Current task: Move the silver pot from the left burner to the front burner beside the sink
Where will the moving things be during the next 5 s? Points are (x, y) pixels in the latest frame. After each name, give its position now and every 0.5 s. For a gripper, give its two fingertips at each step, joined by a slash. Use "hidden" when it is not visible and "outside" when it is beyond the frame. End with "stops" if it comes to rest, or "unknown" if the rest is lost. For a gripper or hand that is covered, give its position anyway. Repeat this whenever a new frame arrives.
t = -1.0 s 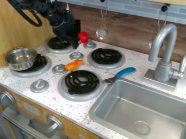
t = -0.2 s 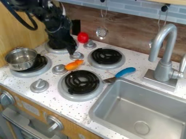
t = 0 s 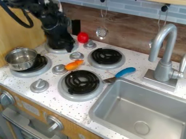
silver pot: (21, 59) (21, 59) (21, 59) (22, 59) (22, 59) (22, 56) (34, 48) (73, 60) (90, 71) (84, 76) (81, 78)
black robot gripper: (53, 46)/(69, 52) (31, 42)/(46, 49) (16, 54)/(33, 60) (24, 58)/(35, 63) (31, 62)/(37, 65) (34, 60)/(38, 63) (46, 52)/(49, 54) (82, 66)/(85, 68) (100, 79)/(103, 81) (94, 84)/(97, 86) (91, 86)/(94, 89)

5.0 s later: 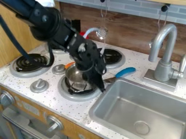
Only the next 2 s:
silver pot: (81, 78) (76, 83) (70, 82) stops
black robot gripper: (91, 86)/(94, 89) (87, 93)/(90, 95) (81, 91)/(84, 93) (81, 87)/(86, 92) (81, 81)/(92, 89)

